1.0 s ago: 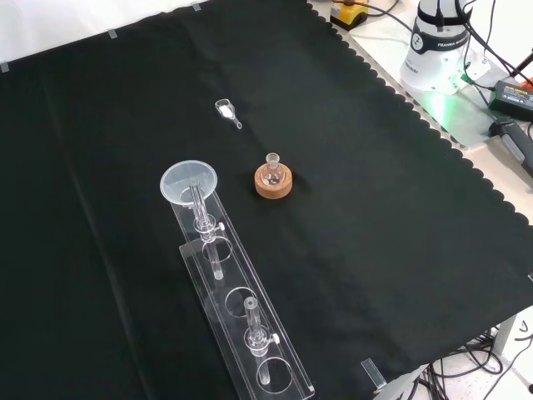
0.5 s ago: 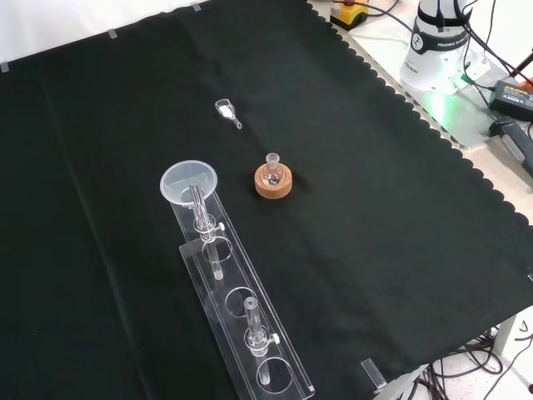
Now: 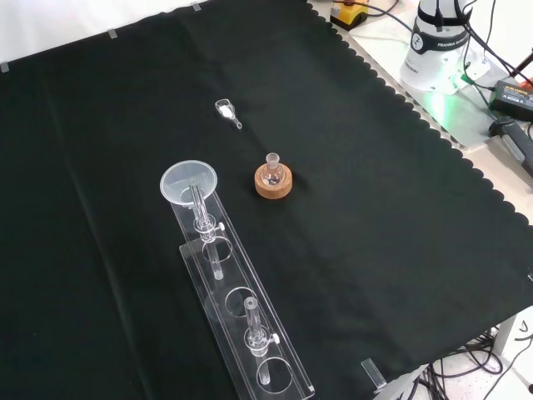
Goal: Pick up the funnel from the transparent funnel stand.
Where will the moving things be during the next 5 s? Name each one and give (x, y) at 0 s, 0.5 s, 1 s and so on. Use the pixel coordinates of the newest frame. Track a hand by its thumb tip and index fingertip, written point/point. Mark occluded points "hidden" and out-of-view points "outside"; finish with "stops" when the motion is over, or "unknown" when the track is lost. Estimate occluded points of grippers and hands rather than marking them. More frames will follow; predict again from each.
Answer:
white five-fingered robot hand: outside outside outside outside (223, 197)/(133, 192) (222, 197)/(138, 194) (222, 200)/(142, 198) (226, 207)/(146, 202) (227, 212)/(147, 202) (222, 216)/(147, 204) (216, 215)/(149, 204)

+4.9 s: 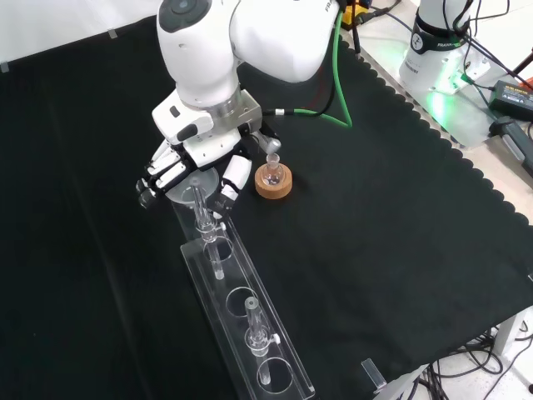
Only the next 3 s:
translucent plastic funnel: (192, 186) (194, 185) (193, 174) (182, 149) (168, 87) (175, 48) (193, 39)
white five-fingered robot hand: (217, 217)/(147, 206) (214, 210)/(157, 196) (209, 199)/(163, 181) (199, 168)/(154, 148) (184, 101)/(140, 87) (191, 64)/(151, 53) (208, 64)/(166, 46)

